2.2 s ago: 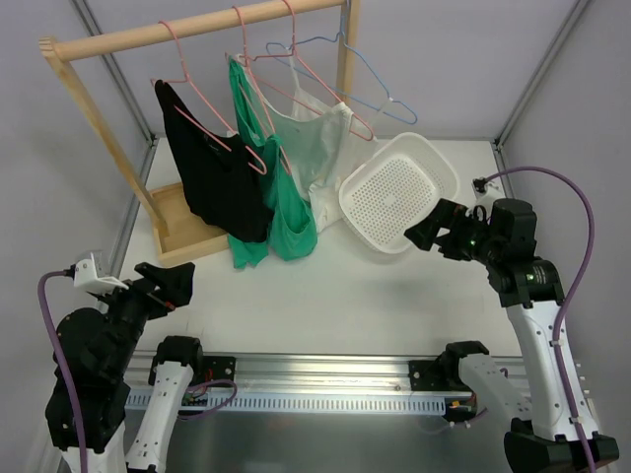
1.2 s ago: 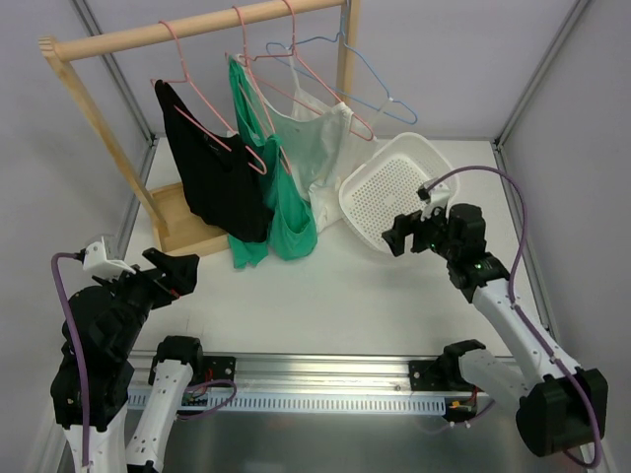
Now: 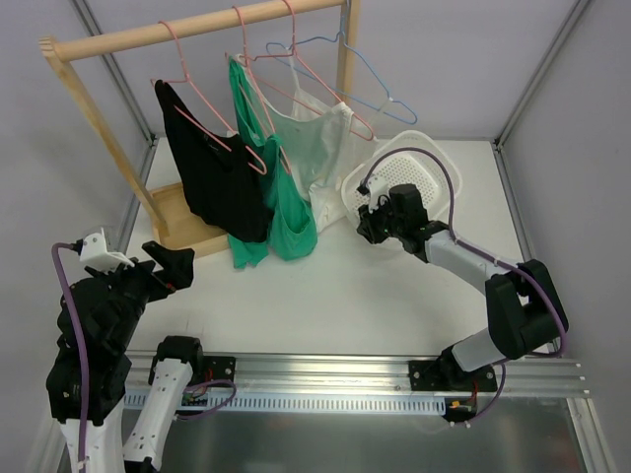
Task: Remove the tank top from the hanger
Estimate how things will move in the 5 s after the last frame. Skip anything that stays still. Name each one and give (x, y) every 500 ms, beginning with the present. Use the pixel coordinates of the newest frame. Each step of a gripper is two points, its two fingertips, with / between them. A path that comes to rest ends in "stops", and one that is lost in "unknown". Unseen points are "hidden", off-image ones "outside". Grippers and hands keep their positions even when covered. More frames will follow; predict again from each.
white perforated basket: (401, 190) (435, 199) (440, 209) stops
blue wire hanger: (342, 69) (342, 69) (342, 69) (342, 69) (342, 69) (342, 69) (342, 69) (337, 67) (340, 62) (357, 52) (411, 87)
white tank top: (335, 156) (335, 156) (335, 156) (335, 156) (335, 156) (335, 156) (335, 156) (332, 156) (333, 154) (341, 149) (374, 170)
robot's left gripper: (153, 260)/(190, 248) (152, 258)/(190, 247) (153, 258)/(191, 247) (148, 247)/(186, 235) (144, 235)/(183, 222) (146, 228)/(186, 219) (146, 218)/(188, 210) (144, 218)/(186, 211) (142, 219)/(184, 212) (143, 219)/(185, 213) (171, 205)/(210, 208)
robot's right gripper: (358, 230)/(362, 227) (383, 231)/(387, 228) (384, 234)/(403, 225) (373, 186)/(406, 169) (376, 99)/(411, 85) (367, 79)/(393, 70) (369, 71)/(372, 70) (358, 73)/(359, 73) (357, 65)/(357, 65) (381, 46)/(381, 46) (445, 94)/(445, 94)

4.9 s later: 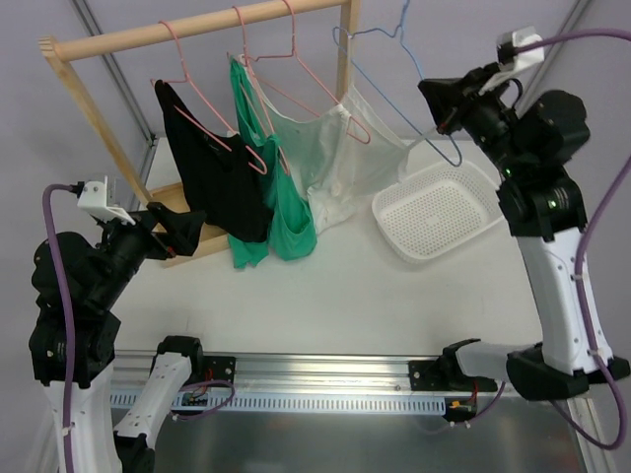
blue wire hanger: (398, 80) (458, 113) (442, 144) (437, 157) (435, 168) (424, 177) (424, 177) (432, 207) (420, 228) (424, 231) (444, 195)
white tank top: (362, 160) (420, 210) (408, 228) (397, 243) (376, 259) (382, 265) (373, 253) (353, 245) (356, 241) (350, 241) (351, 246)
robot's left gripper: (162, 209)/(203, 210) (200, 174)/(232, 181) (241, 157)/(265, 162) (292, 165)/(307, 187) (330, 156)/(343, 186) (348, 175)/(348, 175) (333, 185)/(333, 186) (297, 137)/(298, 137) (295, 137)/(295, 137) (281, 123)/(281, 123) (296, 157)/(297, 157)
robot's right gripper: (423, 80)/(424, 80) (493, 139)/(493, 138) (473, 163)/(473, 163) (485, 179)/(486, 179) (489, 194)/(489, 194) (475, 197)/(475, 196) (474, 195)/(474, 195) (469, 222)/(469, 222) (462, 241)/(462, 241) (462, 251)/(463, 251) (482, 217)/(482, 216)

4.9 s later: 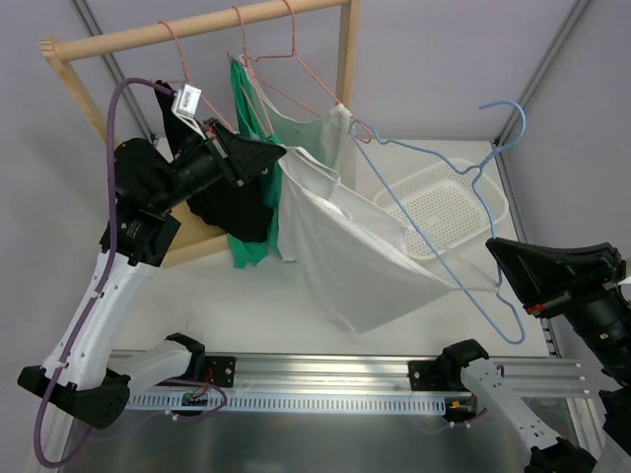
blue wire hanger: (454, 208) (407, 148) (414, 81) (418, 48) (431, 47) (418, 104) (384, 114) (356, 84) (336, 63) (335, 65) (332, 67)
white tank top: (352, 248) (346, 238) (372, 227) (392, 258) (366, 292) (347, 276) (339, 282) (329, 279) (329, 271) (328, 269) (330, 258)
robot's left gripper: (283, 146)/(283, 147) (319, 160)/(319, 160) (389, 149)/(389, 149) (428, 167)/(428, 167) (388, 212)/(388, 213) (358, 206)/(358, 206) (344, 204)/(344, 204) (336, 203)/(336, 204) (332, 202)/(332, 202) (334, 195)/(334, 195) (336, 190)/(336, 190)
robot's right gripper: (492, 236)/(492, 236) (445, 171)/(445, 171) (444, 125)/(445, 124) (449, 85)/(449, 85) (458, 69)/(459, 69) (446, 133)/(446, 133) (403, 123)/(403, 123) (374, 81)/(375, 80) (354, 65)/(354, 65) (362, 68)/(364, 68) (383, 66)/(403, 61)

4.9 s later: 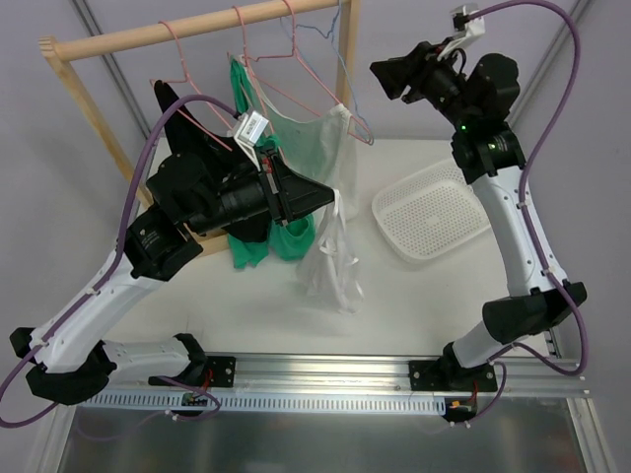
white tank top: (330, 257) (329, 259) (342, 246) (343, 243) (340, 242) (367, 239) (407, 216) (424, 179) (435, 203) (437, 210) (437, 210)
robot's left gripper: (336, 191)/(336, 191) (335, 179)/(335, 179) (354, 163)/(354, 163) (362, 159)/(362, 159) (362, 163)/(362, 164) (325, 165)/(337, 180) (288, 170)/(302, 185) (286, 182)/(302, 197) (259, 177)/(280, 191) (262, 161)/(293, 169) (277, 95)/(322, 92)
robot's right gripper: (374, 64)/(390, 60) (391, 154)/(406, 129) (368, 228)/(370, 199) (351, 231)/(355, 206) (344, 211)/(344, 211) (373, 200)/(373, 200) (426, 161)/(426, 161) (450, 116)/(450, 116) (453, 90)/(490, 98) (415, 94)/(443, 95) (397, 111)/(424, 109)

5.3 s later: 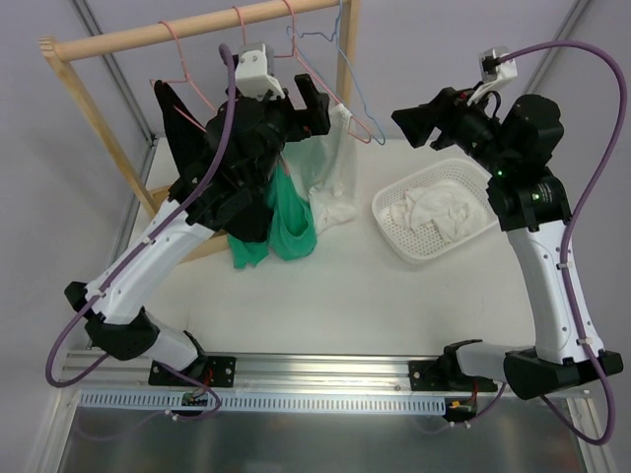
pink wire hanger: (204, 108) (204, 108) (204, 108) (204, 108) (196, 111) (186, 115) (172, 119) (157, 115) (157, 100) (158, 94) (151, 106)
black tank top: (216, 173) (216, 173) (216, 173) (216, 173) (216, 176) (216, 178) (211, 179) (206, 177) (205, 165) (202, 156) (196, 157)
robot's left gripper: (280, 98)/(324, 94) (169, 134)/(210, 119) (180, 113)/(230, 99) (163, 109)/(211, 90) (192, 108)/(218, 99) (185, 114)/(195, 110) (164, 117)/(165, 116) (152, 117)/(154, 117) (163, 91)/(164, 91) (151, 80)/(152, 80) (135, 102)/(136, 102)
robot's right gripper: (395, 112)/(419, 106) (393, 121)/(418, 114) (392, 123)/(417, 115) (390, 125)/(414, 116) (389, 127)/(412, 119) (387, 132)/(409, 125) (387, 133)/(408, 125) (386, 132)/(407, 124) (387, 136)/(407, 128) stops

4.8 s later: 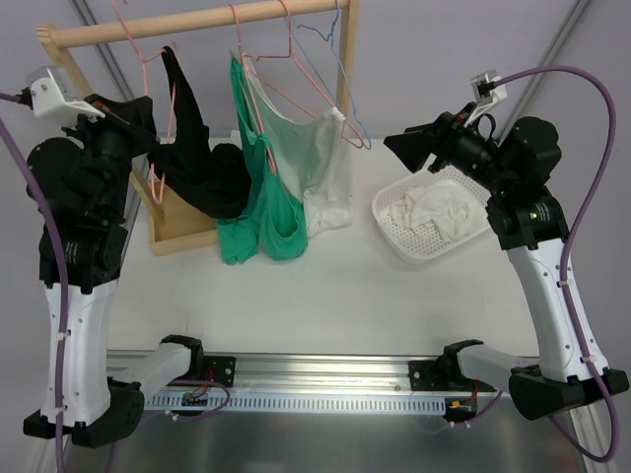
pink wire hanger: (154, 102) (147, 111) (129, 136) (164, 156) (177, 168) (178, 170) (183, 166) (178, 161) (222, 207) (243, 216) (247, 199)
black tank top: (198, 157) (193, 157) (189, 171) (206, 191) (212, 205) (211, 208) (213, 209) (220, 211) (257, 223) (274, 224) (278, 210)
robot's left gripper: (144, 97)/(145, 96) (130, 104)/(131, 104) (107, 145)/(109, 145) (133, 166)/(134, 166) (134, 182)/(135, 183) (134, 188)/(134, 189) (142, 179)/(142, 180) (133, 170)/(139, 180) (159, 168)/(182, 191) (169, 180)/(191, 210) (162, 194)/(184, 232)
robot's right gripper: (386, 138)/(406, 130) (378, 138)/(395, 127) (350, 149)/(356, 131) (324, 155)/(319, 122) (299, 163)/(296, 129) (258, 133)/(244, 108) (270, 117)/(250, 95) (265, 103)/(264, 102) (274, 119)/(273, 119) (297, 127)/(296, 127) (297, 99)/(297, 99)

